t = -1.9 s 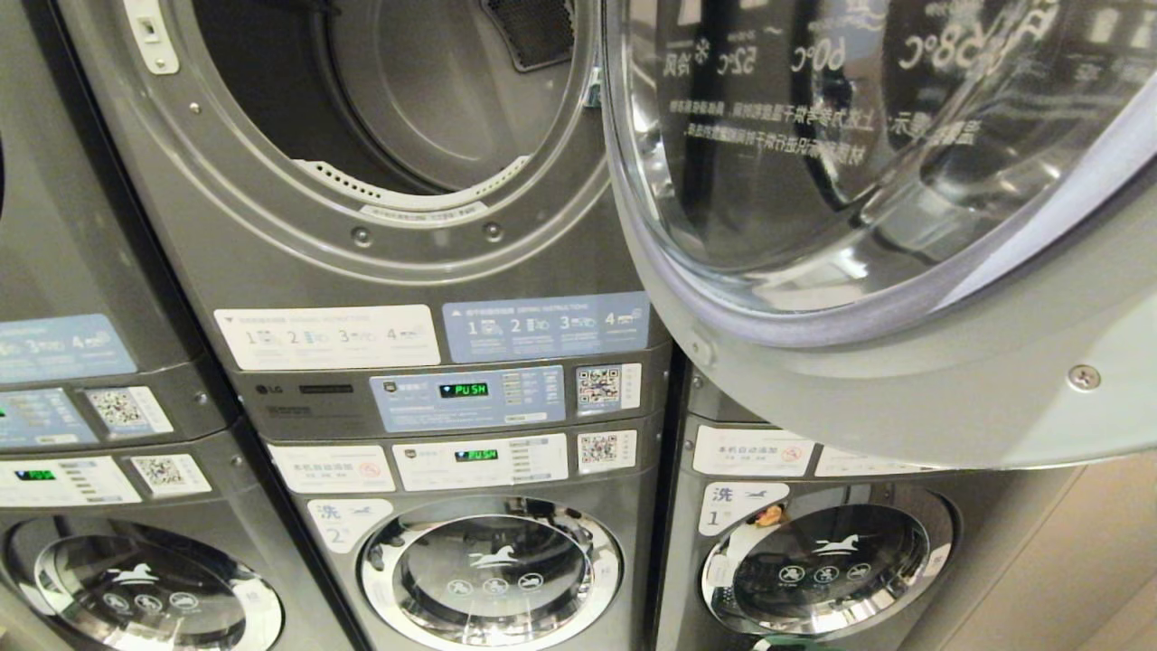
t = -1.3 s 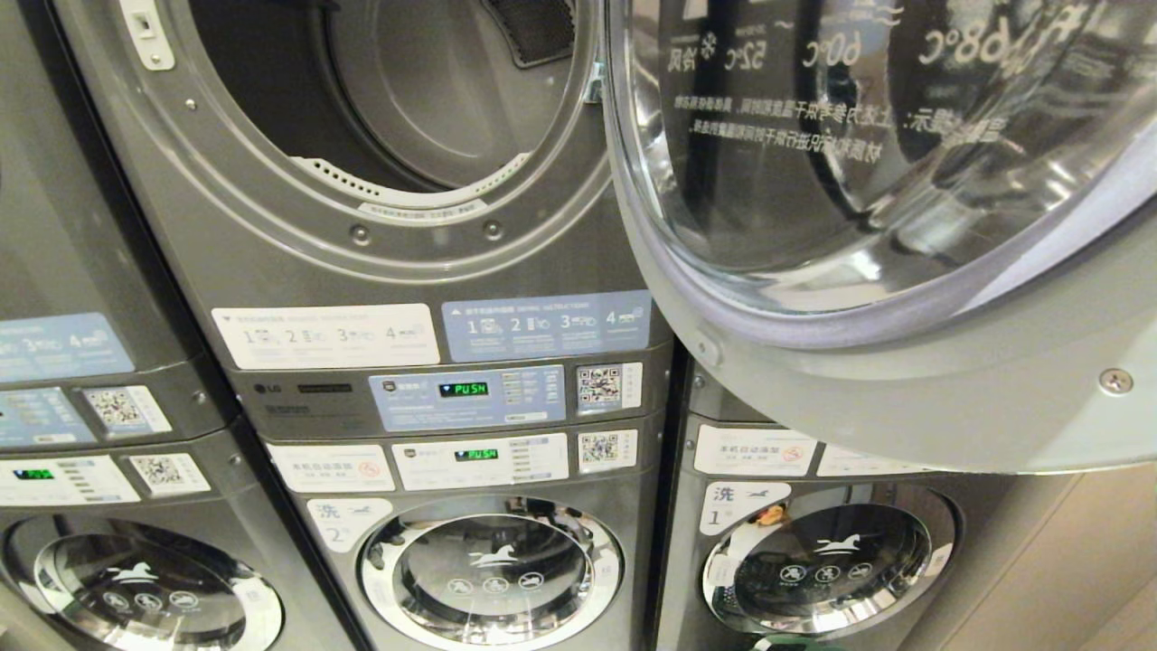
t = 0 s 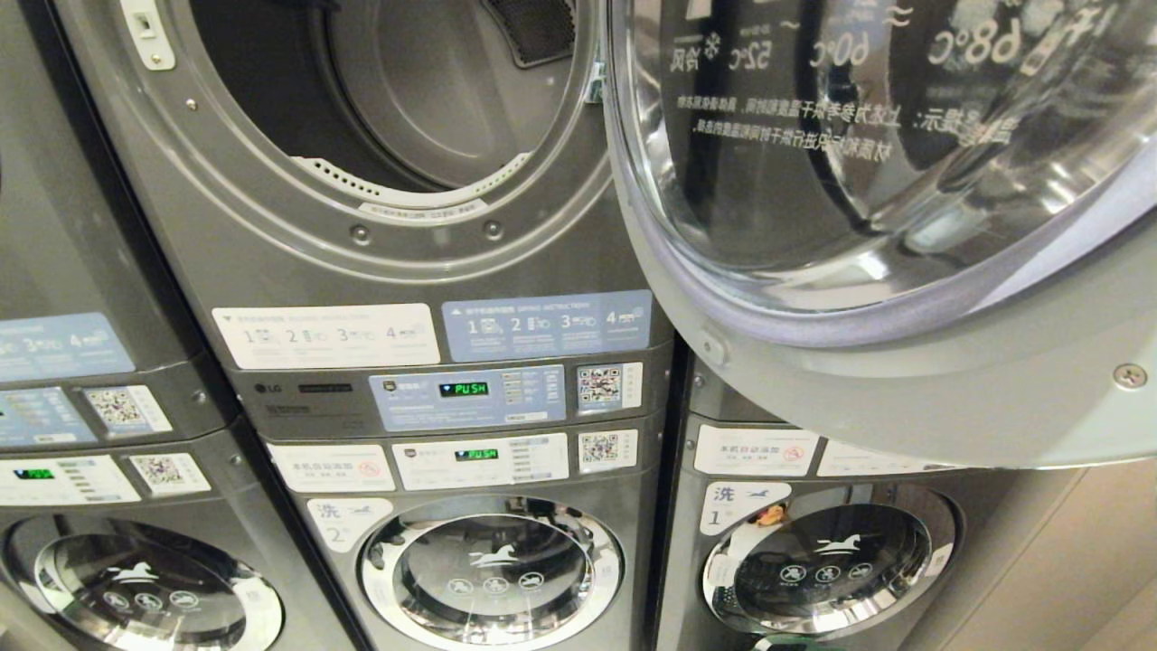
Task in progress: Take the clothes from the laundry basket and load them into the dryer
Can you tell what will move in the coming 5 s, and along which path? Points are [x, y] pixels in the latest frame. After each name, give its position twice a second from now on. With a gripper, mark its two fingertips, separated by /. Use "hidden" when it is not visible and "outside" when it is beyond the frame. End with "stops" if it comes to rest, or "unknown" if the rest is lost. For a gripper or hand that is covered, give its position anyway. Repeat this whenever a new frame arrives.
round dryer door: [900, 172] [900, 172] [901, 164] [903, 144] [903, 126] [902, 109] [900, 94] stops
right gripper: outside outside outside outside [1136, 307]/[1143, 296] [1093, 301]/[1102, 287] [1056, 295]/[1067, 278] outside outside outside outside

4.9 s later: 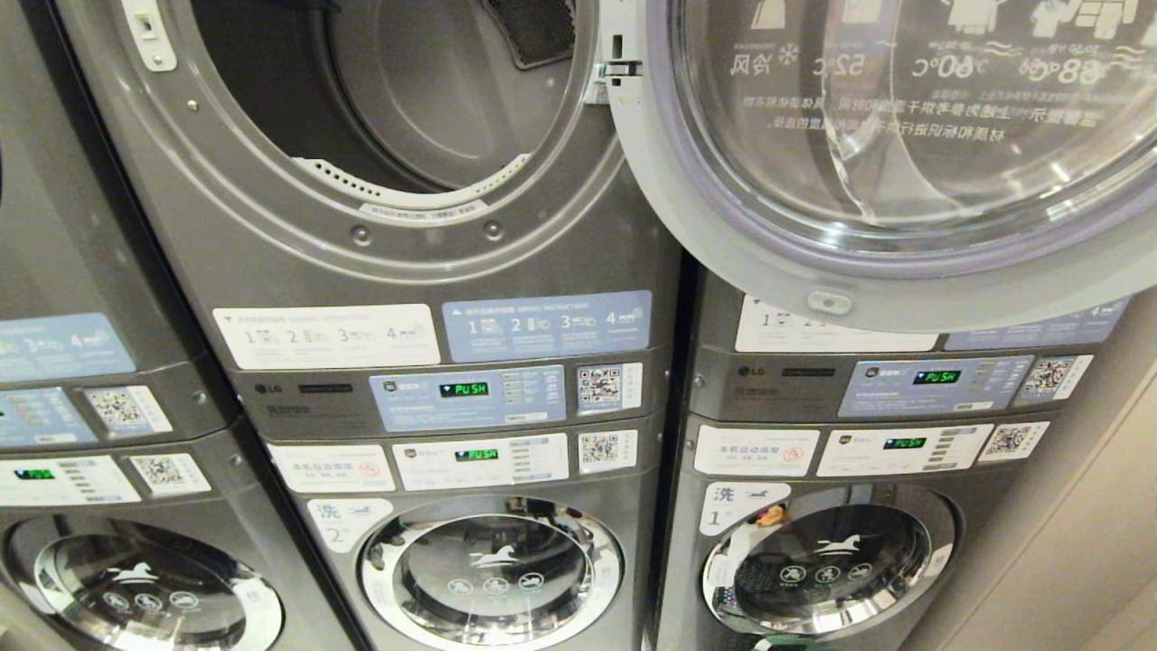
round dryer door: [899, 94] [899, 91] [899, 87] [900, 81] [902, 75] [903, 70] [907, 63] [910, 56] [915, 47] [921, 39] [927, 31]

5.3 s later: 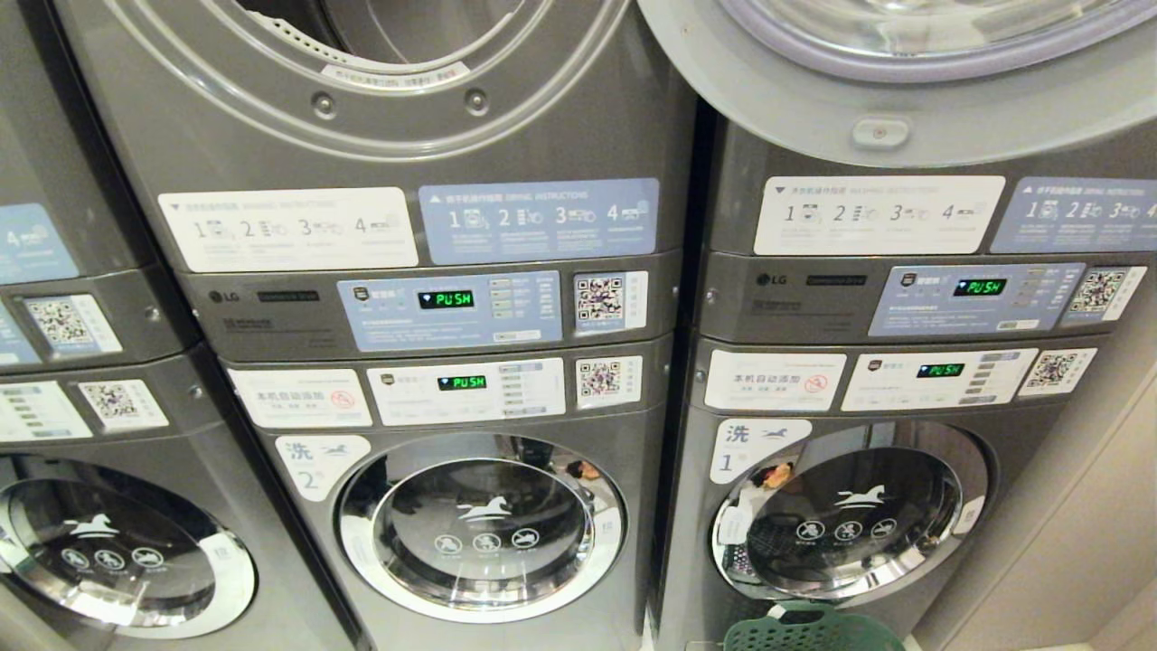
grey denim garment: hidden hidden hidden hidden [833, 642] [837, 638] [839, 633] [845, 621] [851, 600] [858, 580] [866, 557]

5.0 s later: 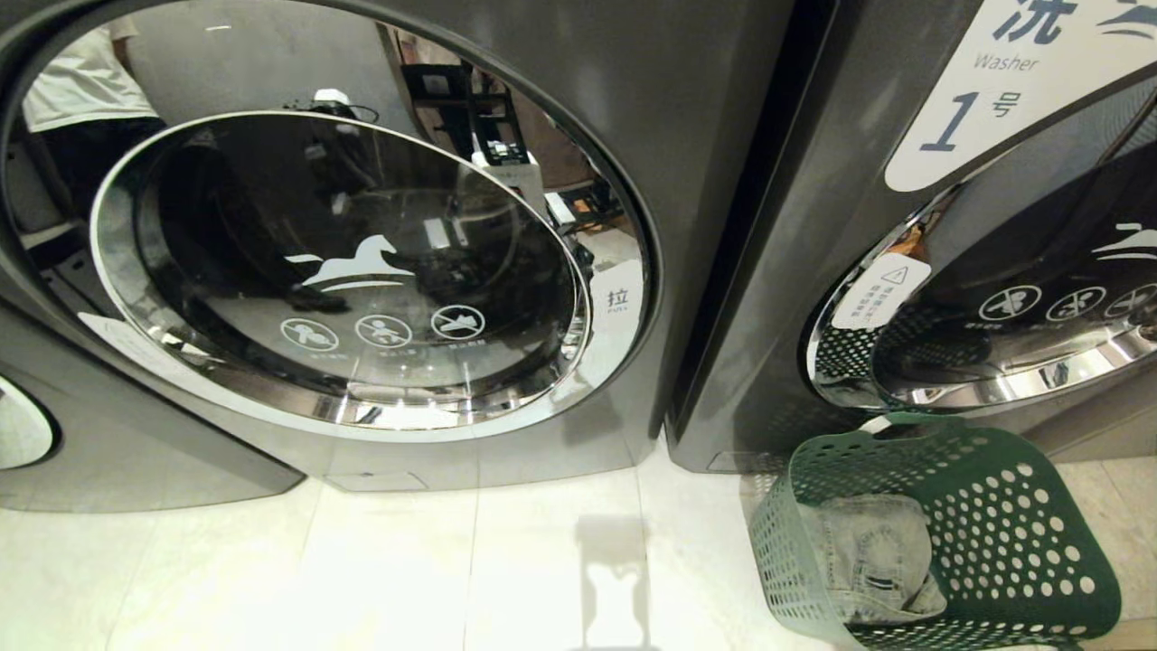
grey denim garment: [866, 557] [876, 535] [888, 514] [895, 504] stops
right gripper: outside outside outside outside outside outside [991, 568]/[1028, 465] [915, 541]/[952, 451] [889, 536]/[922, 455] [880, 525]/[914, 462] [876, 517]/[904, 473]

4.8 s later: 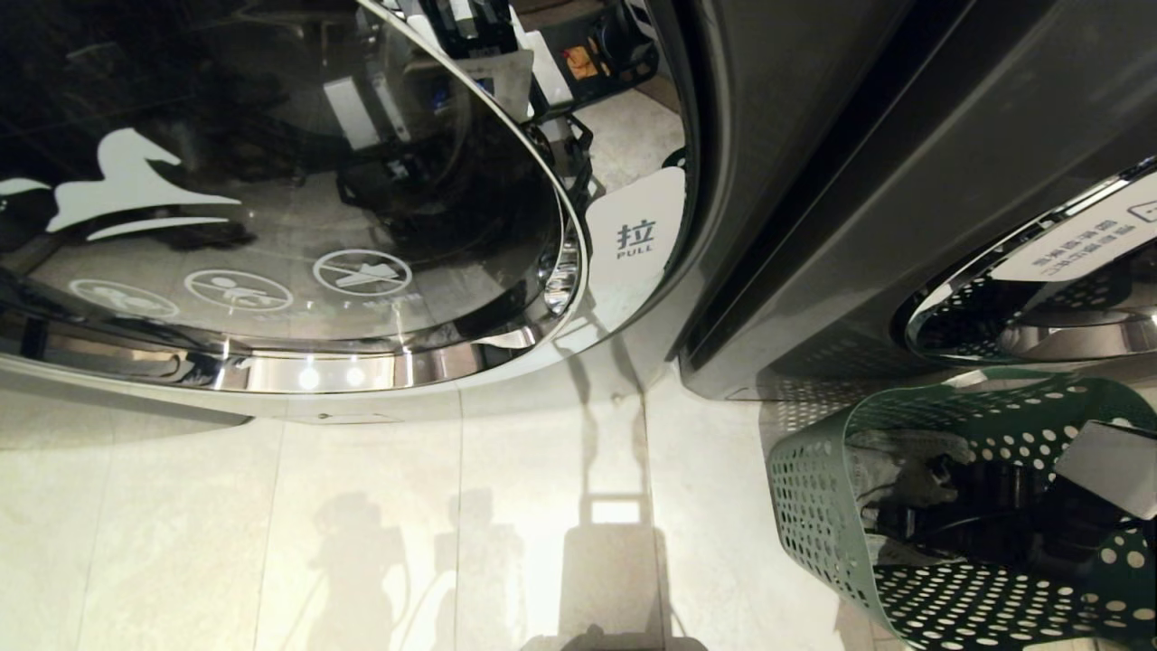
grey denim garment: [900, 497] [900, 497] [903, 497] [916, 494] [951, 488] [1010, 497] [1027, 494] [1027, 549] [1034, 565] [1043, 571] [1050, 574]
right gripper: [877, 521]/[909, 467] [875, 512]/[896, 482] [884, 508]/[898, 489] [905, 505]/[915, 489] [958, 495]/[965, 483] [1038, 529]/[1046, 518] [1076, 542]/[1083, 532] outside outside outside outside

